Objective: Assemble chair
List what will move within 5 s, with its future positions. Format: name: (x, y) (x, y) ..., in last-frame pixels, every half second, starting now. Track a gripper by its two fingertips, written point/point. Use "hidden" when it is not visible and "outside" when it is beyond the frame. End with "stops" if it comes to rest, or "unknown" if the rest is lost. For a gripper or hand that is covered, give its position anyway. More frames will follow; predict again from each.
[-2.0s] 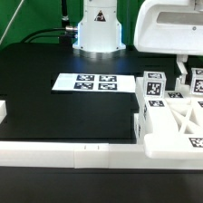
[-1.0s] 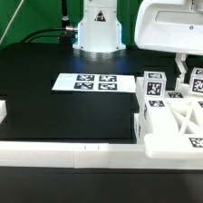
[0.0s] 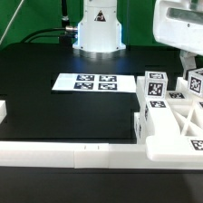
white tagged chair nut: (199, 82) (199, 82) (199, 82) (199, 82) (199, 82) (198, 82) (198, 82) (194, 83) (197, 84) (199, 84) (200, 84)
white chair assembly: (180, 119) (180, 120) (178, 118) (178, 118) (178, 118) (178, 118) (178, 118) (173, 119) (176, 119) (178, 119) (179, 119)
gripper: (194, 82)/outside (197, 81)/outside (201, 82)/outside (193, 79)/outside (182, 80)/outside (187, 83)/outside (191, 84)/outside (185, 84)/(199, 89) (191, 84)/(199, 90) (198, 84)/(198, 90) (193, 81)/(201, 94)

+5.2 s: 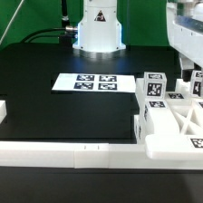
gripper: (189, 81)/outside (181, 82)/outside (178, 84)/outside (178, 86)/outside (189, 87)/outside (190, 87)/outside (190, 85)/(201, 90) (191, 85)/(201, 92) (185, 83)/outside (180, 84)/outside (179, 86)/outside

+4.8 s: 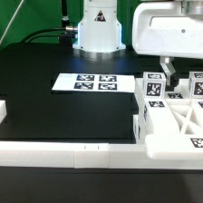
gripper: (178, 85)/outside (178, 86)/outside (190, 87)/outside (191, 86)/outside (190, 85)/outside (191, 85)/(198, 90) (188, 82)/outside (184, 80)/outside (182, 82)/outside (179, 84)/outside (190, 86)/outside

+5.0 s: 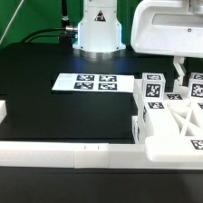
gripper: (190, 86)/outside (192, 84)/outside (196, 83)/outside (197, 83)/outside (199, 83)/(201, 90) (193, 80)/outside (190, 81)/outside (180, 84)/outside (176, 87)/outside (186, 89)/outside (190, 88)/outside

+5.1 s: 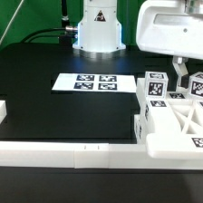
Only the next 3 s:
white tagged chair nut: (199, 85) (199, 86) (200, 87) (198, 87) (194, 87) stops
white chair assembly: (180, 119) (179, 120) (179, 121) (176, 120) (171, 119) stops
gripper: (190, 87)/outside (189, 87)/outside (190, 86)/(201, 92) (194, 86)/(196, 92) (196, 86)/(197, 92) (187, 78)/outside (188, 78)/outside

